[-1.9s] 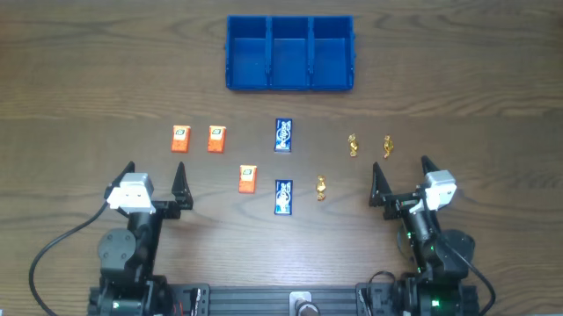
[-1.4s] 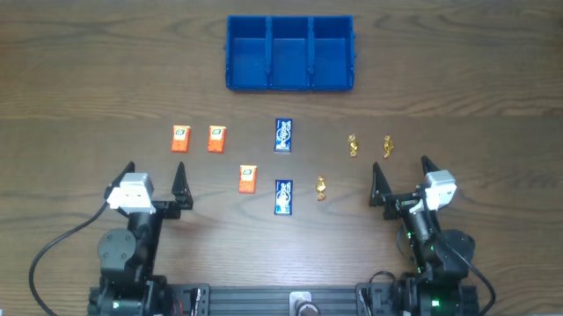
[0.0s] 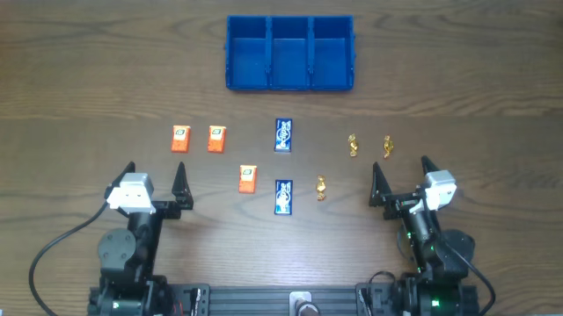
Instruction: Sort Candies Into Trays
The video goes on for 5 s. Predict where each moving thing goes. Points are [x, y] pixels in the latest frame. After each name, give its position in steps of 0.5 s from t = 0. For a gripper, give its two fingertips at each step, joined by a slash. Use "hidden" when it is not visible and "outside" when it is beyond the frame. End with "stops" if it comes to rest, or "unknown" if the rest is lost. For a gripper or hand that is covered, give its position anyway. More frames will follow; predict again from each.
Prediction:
orange Tic Tac box: [180, 139] [180, 139] [180, 139] hidden hidden hidden hidden [249, 70] stops
robot's left gripper: [140, 157]/[187, 162] [144, 103]/[191, 108] [169, 124]/[207, 130] [175, 130]/[196, 132] [180, 117]/[192, 118] [244, 11]/[257, 13] [250, 33]/[262, 34] [232, 35]/[266, 36] [204, 115]/[246, 119] [206, 134]/[243, 136] [208, 138]/[236, 138]

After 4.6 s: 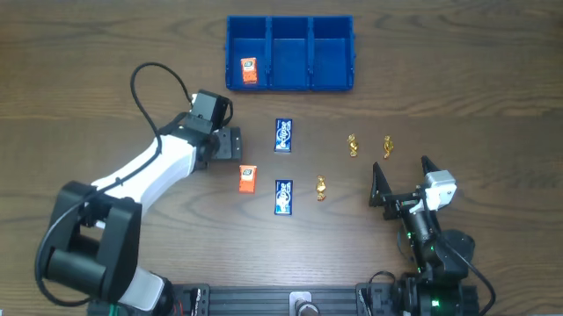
robot's left gripper: [203, 136]/[239, 137] [212, 137]/[232, 138] [219, 119]/[232, 119] [247, 30]/[262, 30] [241, 40]/[255, 40] [237, 29]/[282, 32] [232, 168]/[271, 173] [233, 179]/[269, 182] [247, 174]/[267, 176] [247, 167]/[261, 168] [234, 11]/[251, 11]

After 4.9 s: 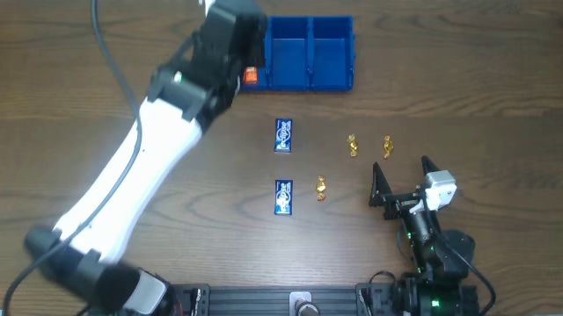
robot's left gripper: [238, 21]/[256, 20] [237, 34]/[252, 33] [230, 33]/[268, 33] [73, 16]/[145, 11] [97, 153]/[152, 150] [129, 159]/[176, 159] stops
robot's right gripper: [378, 164]/[422, 158] [378, 164]/[422, 158] [378, 164]/[422, 158] [378, 164]/[422, 158] [378, 164]/[422, 158] [378, 164]/[422, 158] [378, 163]/[423, 156] [379, 153]/[424, 145] [328, 140]/[368, 137] [267, 189]/[311, 186] [264, 203]/[304, 202]

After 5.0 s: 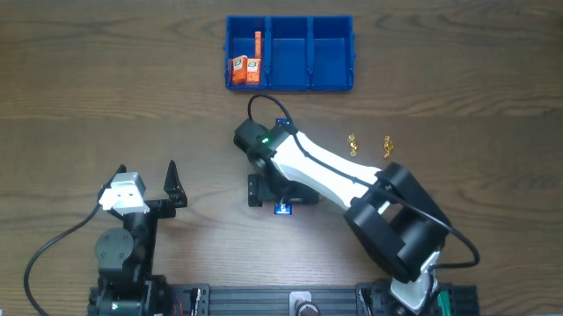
blue Eclipse mint tin: [283, 197] [282, 197] [279, 196] hidden hidden hidden [285, 64] stops
blue Eclipse mint tin: [283, 135] [283, 135] [283, 135] [283, 135] [283, 135] [283, 135] [283, 135] [283, 135] [283, 135] [283, 135] [278, 124]
robot's right gripper: [264, 203]/[304, 202] [267, 203]/[297, 203] [272, 200]/[288, 201] [282, 176]/[295, 177] [284, 18]/[300, 19] [283, 26]/[296, 26] [267, 36]/[308, 34] [248, 95]/[292, 93] [260, 135]/[299, 137] [274, 137]/[296, 138] [274, 123]/[286, 124]

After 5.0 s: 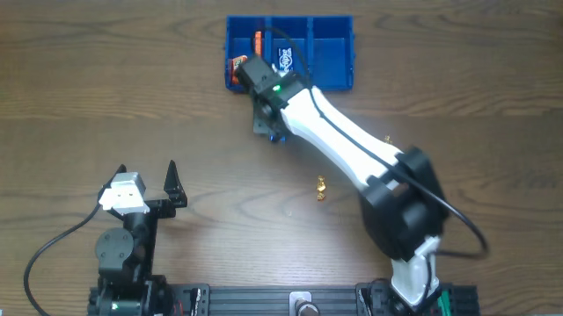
blue Eclipse mint tin: [278, 124] hidden hidden hidden hidden [301, 66] stops
robot's right gripper: [274, 123]/[286, 124] [289, 21]/[302, 22] [277, 32]/[304, 32] [282, 50]/[316, 47] [307, 152]/[337, 152] [306, 180]/[335, 181] [306, 187]/[331, 188] [315, 187]/[324, 187] [321, 162]/[327, 163] [339, 31]/[345, 31] [326, 37]/[347, 39]

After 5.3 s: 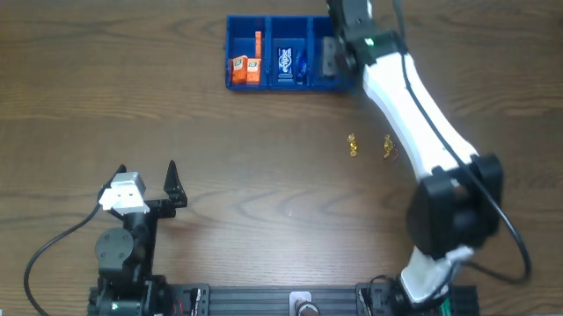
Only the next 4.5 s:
gold-wrapped candy: [353, 145] hidden hidden hidden hidden hidden hidden [331, 64] stops
robot's right gripper: [333, 57]/[359, 58] [344, 138]/[365, 140] [346, 141]/[365, 143] [351, 143]/[359, 144] [342, 52]/[349, 52] [334, 41]/[340, 41] [339, 51]/[361, 52] [381, 134]/[402, 138] [381, 141]/[400, 146] [383, 143]/[390, 145]

